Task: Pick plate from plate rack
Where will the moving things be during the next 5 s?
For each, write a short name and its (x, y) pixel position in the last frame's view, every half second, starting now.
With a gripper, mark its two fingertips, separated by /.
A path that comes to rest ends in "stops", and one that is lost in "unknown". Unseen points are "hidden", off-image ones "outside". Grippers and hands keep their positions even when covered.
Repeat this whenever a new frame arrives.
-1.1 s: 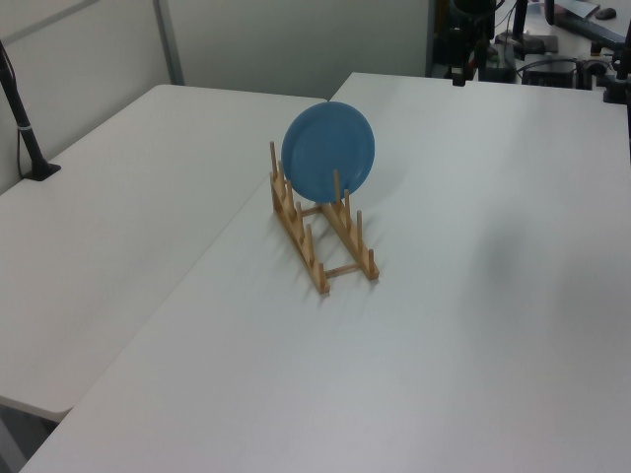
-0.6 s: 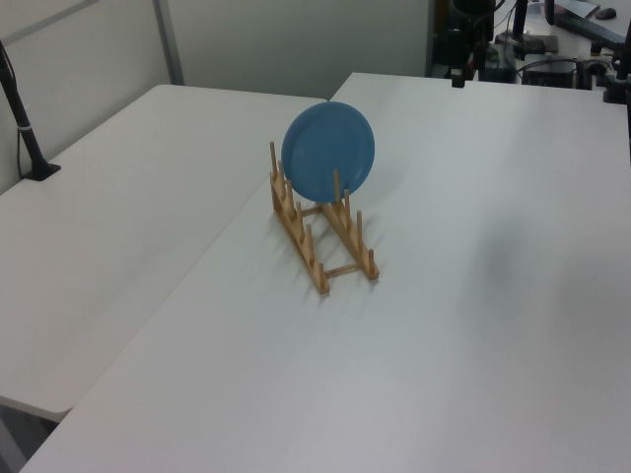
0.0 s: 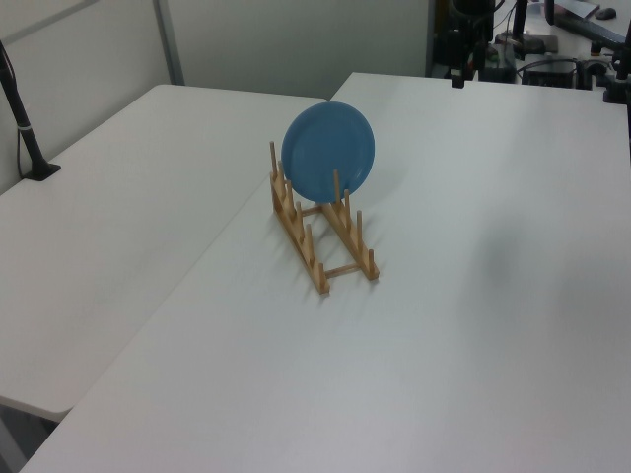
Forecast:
blue plate: (328, 152) (328, 152) (328, 152) (328, 152) (328, 152) (328, 152) (328, 152) (328, 151) (326, 150) (324, 130) (326, 108)
gripper: (477, 70)/(458, 87) (452, 65)/(433, 82) (408, 48)/(397, 74) (374, 79)/(368, 111) (363, 78)/(358, 109) (346, 80)/(341, 109) (335, 89)/(331, 115) (331, 97)/(330, 107) (330, 101)/(329, 107) (328, 87)/(327, 92) (336, 45)/(335, 49)

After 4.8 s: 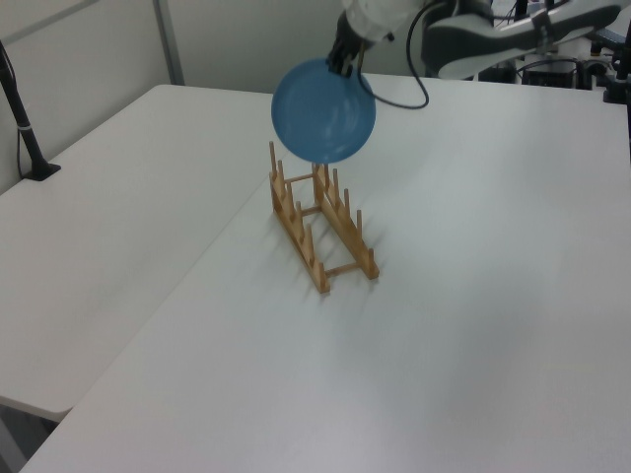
blue plate: (323, 110) (329, 105) (344, 116) (410, 121) (437, 155) (431, 180) (434, 196) (436, 199) stops
gripper: (331, 60)/(330, 64) (341, 51)/(340, 54) (359, 76)/(357, 78) (416, 84)/(416, 85) (441, 123)/(440, 124) (435, 150)/(435, 151) (439, 166)/(438, 169) (442, 159)/(436, 168) (443, 128)/(432, 140) (464, 106)/(449, 128) (476, 83)/(461, 106)

